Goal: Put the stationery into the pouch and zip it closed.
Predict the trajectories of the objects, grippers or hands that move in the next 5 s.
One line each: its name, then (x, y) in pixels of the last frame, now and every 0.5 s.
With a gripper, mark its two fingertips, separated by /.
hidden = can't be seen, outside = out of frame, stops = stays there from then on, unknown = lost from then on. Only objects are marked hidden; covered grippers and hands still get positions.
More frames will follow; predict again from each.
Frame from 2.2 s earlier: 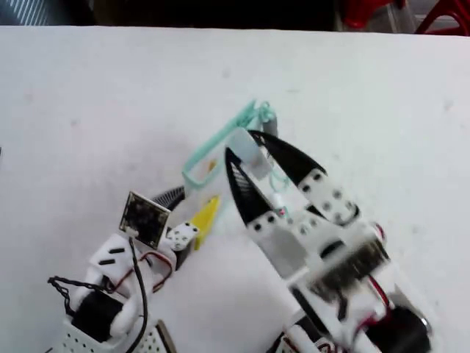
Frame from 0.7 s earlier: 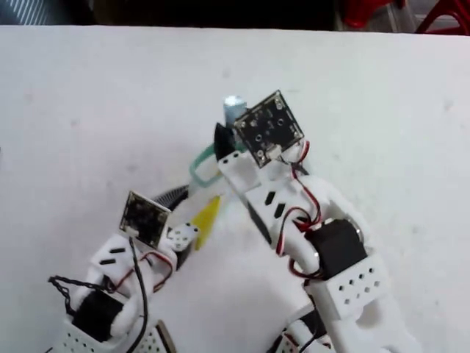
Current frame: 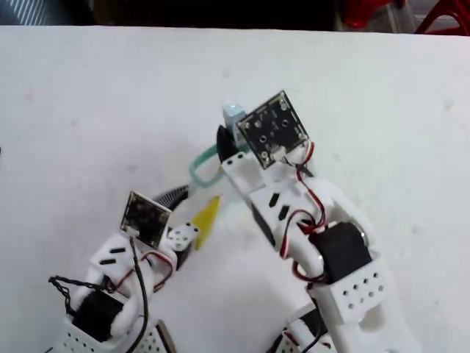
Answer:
mesh pouch with teal zipper: (231, 170) (234, 171) (231, 170) (229, 169) (228, 167) (226, 165) (225, 161) stops
green and white glue stick: hidden hidden hidden hidden hidden (284, 221) (284, 221) hidden hidden (291, 219) (304, 230)
right gripper: (220, 125)/(245, 117) (223, 133)/(248, 122) (216, 130)/(242, 113) (234, 140)/(261, 122) (269, 158)/(296, 142) (303, 175)/(331, 162) (280, 212)/(306, 201) (272, 214)/(297, 205) (271, 215)/(295, 206) (285, 217)/(306, 207) (296, 229)/(313, 217)

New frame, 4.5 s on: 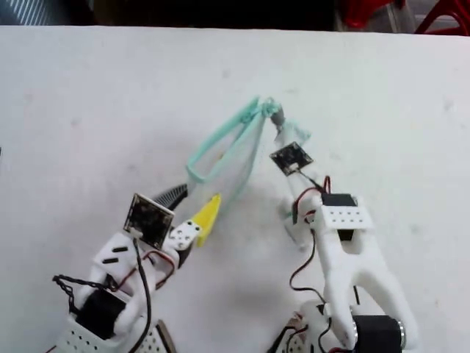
green and white glue stick: (291, 219) (304, 230) hidden hidden (376, 192) (374, 189) (372, 186) (372, 181) (377, 174) hidden hidden
right gripper: (285, 217)/(306, 207) (296, 229)/(313, 217) (324, 221)/(339, 209) (353, 189)/(372, 182) (365, 181)/(383, 178) (364, 179)/(383, 176) (364, 176)/(382, 174) (365, 171)/(383, 168) (368, 163)/(387, 161) (339, 155)/(358, 148) (323, 146)/(344, 136)

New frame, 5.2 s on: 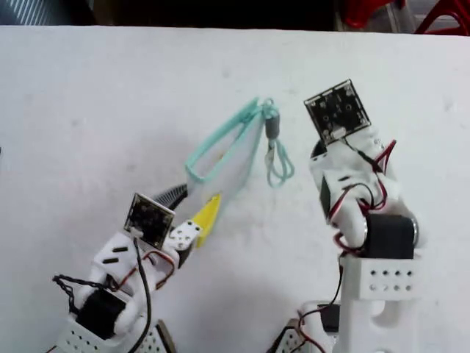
mesh pouch with teal zipper: (225, 161) (225, 161) (225, 161) (225, 161) (225, 161) (225, 161) (225, 161) (225, 162) (226, 163) (234, 169) (235, 169)
green and white glue stick: hidden hidden (269, 142) (252, 147) (235, 149) (224, 148) (212, 146) (203, 142) (198, 136) (222, 134) (231, 134)
right gripper: (320, 141)/(343, 132) (288, 139)/(312, 128) (257, 137)/(281, 123) (233, 139)/(257, 123) (215, 141)/(239, 124) (203, 139)/(226, 122) (191, 138)/(213, 121) (183, 136)/(204, 119) (180, 134)/(200, 116) (207, 129)/(229, 117) (215, 124)/(240, 114)

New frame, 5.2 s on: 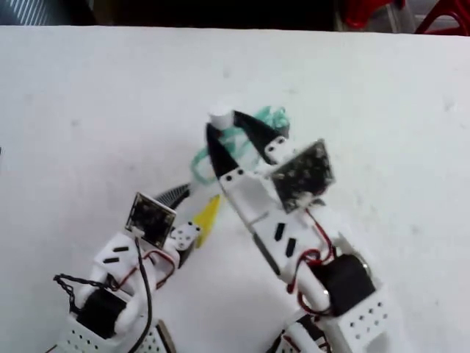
green and white glue stick: (226, 135) (223, 141) (222, 144) hidden hidden hidden hidden hidden hidden hidden hidden
right gripper: (208, 123)/(234, 111) (207, 136)/(232, 123) (215, 137)/(248, 119) (253, 121)/(303, 99) (292, 127)/(341, 113) (280, 161)/(323, 142) (256, 182)/(294, 156) (225, 170)/(266, 148) (194, 159)/(239, 140) (195, 155)/(239, 136) (215, 143)/(256, 127)

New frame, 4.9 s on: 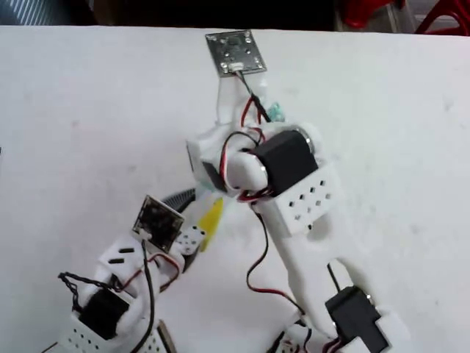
left gripper: (199, 188)/(222, 197) (198, 187)/(222, 196) (198, 187)/(222, 196) (199, 187)/(223, 197) (200, 185)/(225, 195) (199, 180)/(224, 188) (199, 179)/(222, 185) (200, 179)/(220, 185) (197, 178)/(218, 183) (196, 178)/(218, 182) (194, 177)/(217, 182)
right gripper: (208, 152)/(250, 133) (242, 110)/(281, 102) (254, 126)/(282, 116) (258, 129)/(276, 120) (249, 142)/(260, 133) (250, 156)/(260, 146) (265, 146)/(275, 137) (242, 166)/(251, 157) (233, 187)/(241, 178) (219, 213)/(227, 204) (232, 222)/(267, 172)

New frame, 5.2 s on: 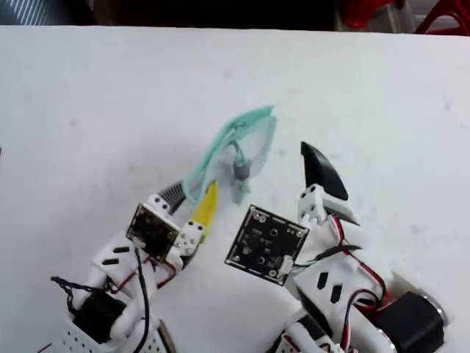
left gripper: (193, 177)/(217, 182) (193, 178)/(216, 183) (194, 180)/(216, 185) (195, 181)/(216, 186) (195, 181)/(216, 186) (201, 179)/(220, 183) (190, 171)/(210, 176) (190, 170)/(210, 175) (188, 176)/(217, 187) (175, 182)/(215, 203) (163, 170)/(207, 190)
right gripper: (248, 221)/(302, 142) (255, 193)/(310, 114) (252, 163)/(277, 135) (209, 156)/(240, 138) (174, 161)/(214, 140) (181, 196)/(220, 169) (171, 176)/(214, 153) (195, 159)/(222, 143) (218, 141)/(234, 131) (232, 133)/(245, 123) (227, 139)/(240, 129)

